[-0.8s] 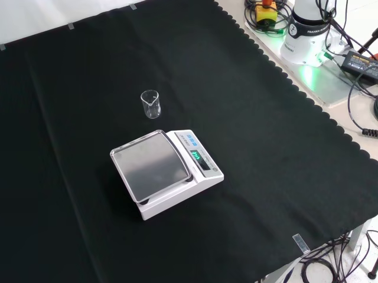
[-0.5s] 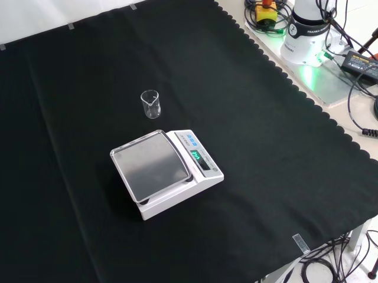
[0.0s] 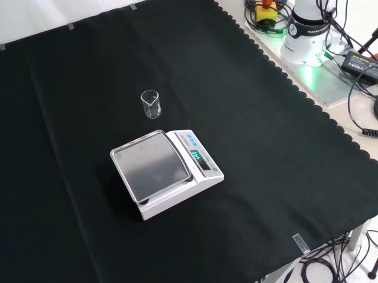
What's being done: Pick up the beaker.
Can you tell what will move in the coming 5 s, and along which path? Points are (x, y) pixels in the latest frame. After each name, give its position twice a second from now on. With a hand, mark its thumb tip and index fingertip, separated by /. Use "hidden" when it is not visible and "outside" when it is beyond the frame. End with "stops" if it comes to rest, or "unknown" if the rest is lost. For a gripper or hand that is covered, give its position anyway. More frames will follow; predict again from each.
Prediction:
white five-fingered robot hand: outside outside outside outside outside (158, 47)/(112, 40) (156, 65)/(112, 58) (156, 78)/(114, 70) (156, 88)/(117, 79) (156, 98)/(120, 88) (159, 105)/(125, 97)

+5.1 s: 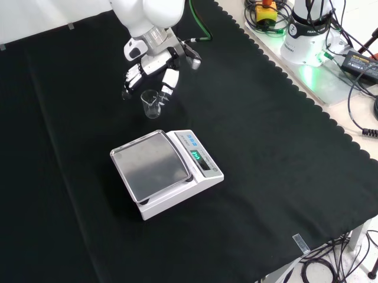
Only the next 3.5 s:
clear glass beaker: (151, 104) (151, 104) (151, 104) (151, 104) (152, 104) (152, 98) (152, 90) (152, 81)
white five-fingered robot hand: (160, 106)/(126, 98) (160, 110)/(126, 103) (161, 112)/(127, 106) (161, 114)/(128, 108) (160, 114)/(133, 109) (159, 108)/(137, 103) (158, 99)/(138, 93) (158, 91)/(138, 83)

